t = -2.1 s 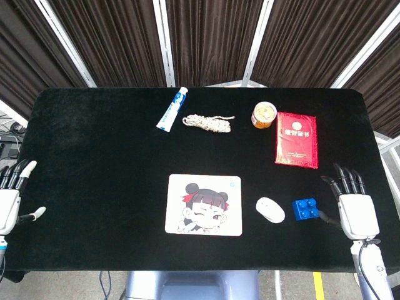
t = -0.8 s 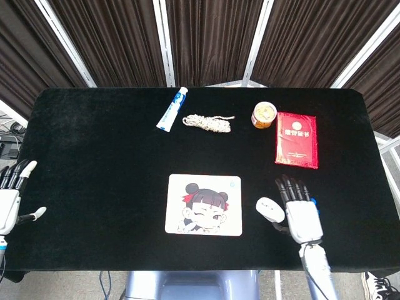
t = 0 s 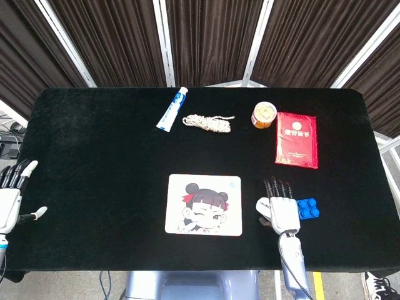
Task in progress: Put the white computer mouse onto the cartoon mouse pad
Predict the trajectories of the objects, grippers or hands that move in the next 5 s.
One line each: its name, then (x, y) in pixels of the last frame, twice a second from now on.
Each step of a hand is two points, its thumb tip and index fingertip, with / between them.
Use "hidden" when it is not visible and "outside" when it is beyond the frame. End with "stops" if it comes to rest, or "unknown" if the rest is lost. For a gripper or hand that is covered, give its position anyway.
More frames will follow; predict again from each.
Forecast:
white computer mouse: (270, 210) (270, 210) (270, 210) (277, 207) (280, 206) (281, 206) (281, 206) (285, 206) (289, 208) stops
left robot hand: (46, 208)/(36, 162) (46, 208)/(36, 161) (47, 207)/(36, 161) (47, 207)/(37, 161) (48, 207)/(38, 161) (48, 208)/(39, 162) (49, 208)/(39, 162) (49, 208)/(40, 162) (50, 209)/(41, 163) (50, 209)/(42, 163) (52, 210)/(45, 164)
right robot hand: (260, 218)/(265, 180) (259, 217)/(265, 181) (257, 212)/(264, 177) (265, 203)/(275, 168) (271, 197)/(281, 162) (273, 195)/(283, 160) (270, 196)/(280, 162) (274, 196)/(284, 162) (278, 195)/(288, 160) (274, 200)/(278, 162) (279, 212)/(273, 172)

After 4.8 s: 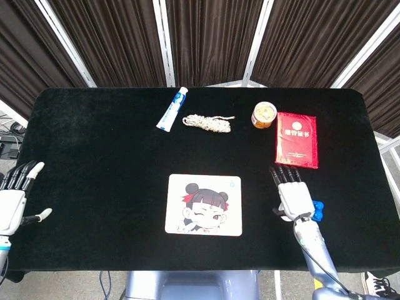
white computer mouse: (289, 208) (289, 208) (289, 208) (289, 207) (288, 206) (288, 204) (288, 203) (279, 199) (251, 194) (221, 202) (208, 207)
left robot hand: (51, 209)/(43, 164) (53, 212)/(48, 166) (54, 211)/(47, 164) (54, 211)/(47, 164) (54, 211)/(47, 164) (54, 211)/(47, 164) (53, 210)/(46, 163) (53, 209)/(45, 163) (53, 209)/(44, 163) (51, 209)/(41, 162) (46, 206)/(33, 160)
right robot hand: (274, 209)/(271, 168) (288, 217)/(277, 178) (294, 217)/(284, 180) (295, 217)/(286, 182) (292, 216)/(285, 184) (288, 214)/(282, 186) (285, 212)/(280, 188) (277, 209)/(270, 186) (248, 203)/(237, 184) (217, 213)/(202, 199) (202, 218)/(191, 211)

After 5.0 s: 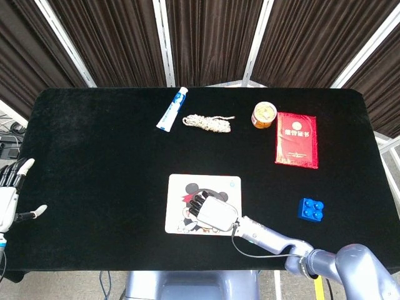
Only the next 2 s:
right robot hand: (202, 218)/(191, 211) (203, 218)/(193, 211) (201, 218)/(189, 200) (215, 217)/(198, 189) (281, 209)/(259, 173)

